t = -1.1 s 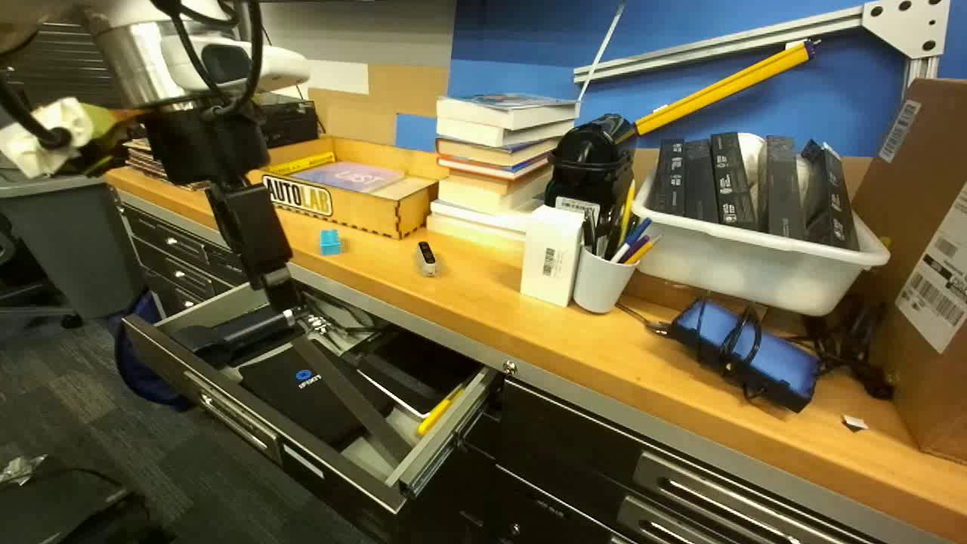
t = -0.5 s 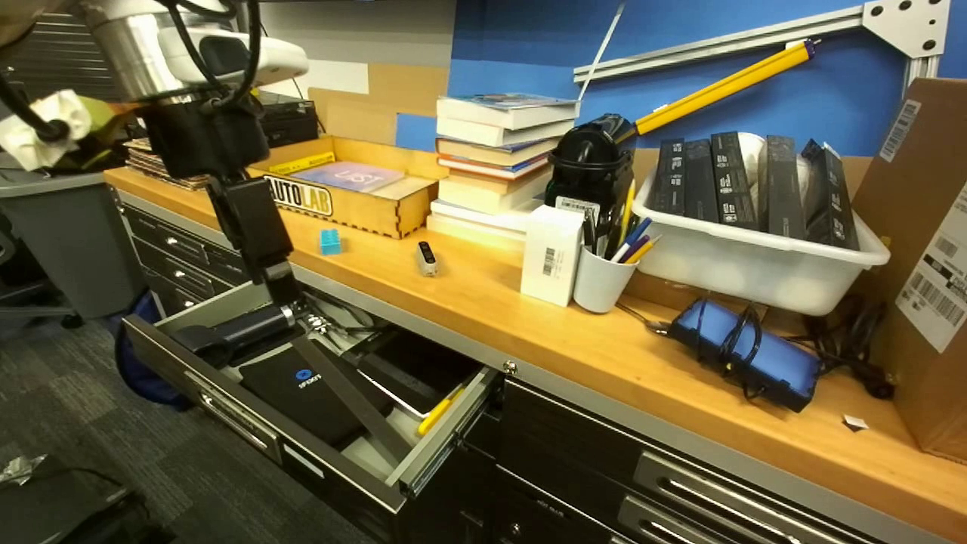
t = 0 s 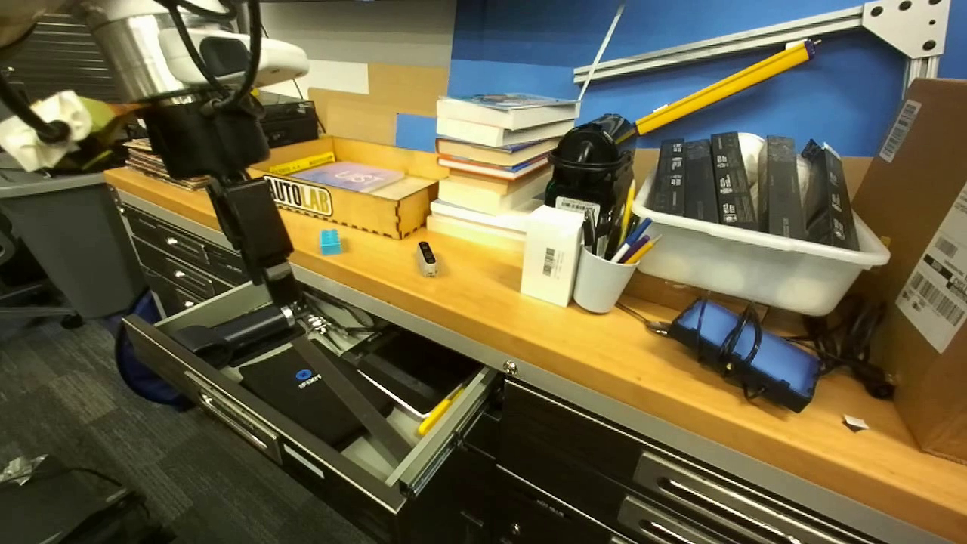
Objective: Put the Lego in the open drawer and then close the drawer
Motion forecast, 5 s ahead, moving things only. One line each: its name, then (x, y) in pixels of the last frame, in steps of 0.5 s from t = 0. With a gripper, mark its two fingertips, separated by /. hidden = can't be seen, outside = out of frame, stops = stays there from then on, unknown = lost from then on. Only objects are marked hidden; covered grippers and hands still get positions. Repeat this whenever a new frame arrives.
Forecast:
blue Lego brick: (329, 242) (329, 242) (329, 242) (329, 242) (330, 242) (328, 257) (319, 304) (309, 351) (304, 379) stops
gripper: (291, 300)/(268, 282) (357, 237)/(316, 231) (351, 222)/(303, 216) (346, 236)/(297, 233) (359, 246)/(312, 247) (349, 245)/(328, 246) (337, 260)/(318, 261) (305, 345)/(288, 340) (314, 392)/(284, 371) (305, 365)/(283, 331) (250, 381)/(229, 343)

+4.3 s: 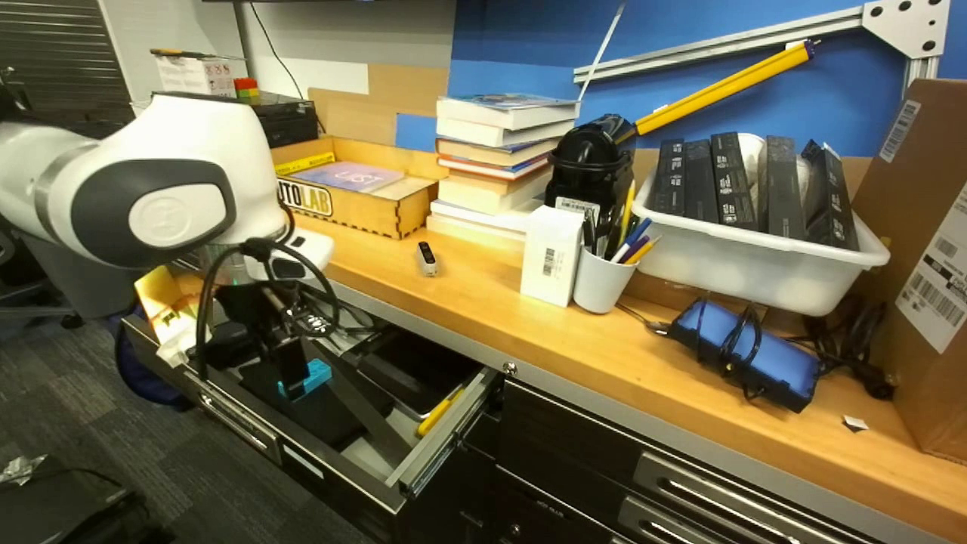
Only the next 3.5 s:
blue Lego brick: (304, 379) (304, 379) (304, 379) (304, 379) (317, 369) (354, 342) hidden hidden
black drawer with metal handle: (313, 387) (313, 387) (313, 387) (313, 386) (326, 378) (363, 356) (383, 344) (385, 343)
gripper: (295, 394)/(269, 360) (282, 359)/(263, 324) (209, 436)/(181, 393) (221, 483)/(190, 442) (245, 474)/(212, 439) (308, 418)/(276, 398) (358, 333)/(329, 335) (348, 310)/(326, 309)

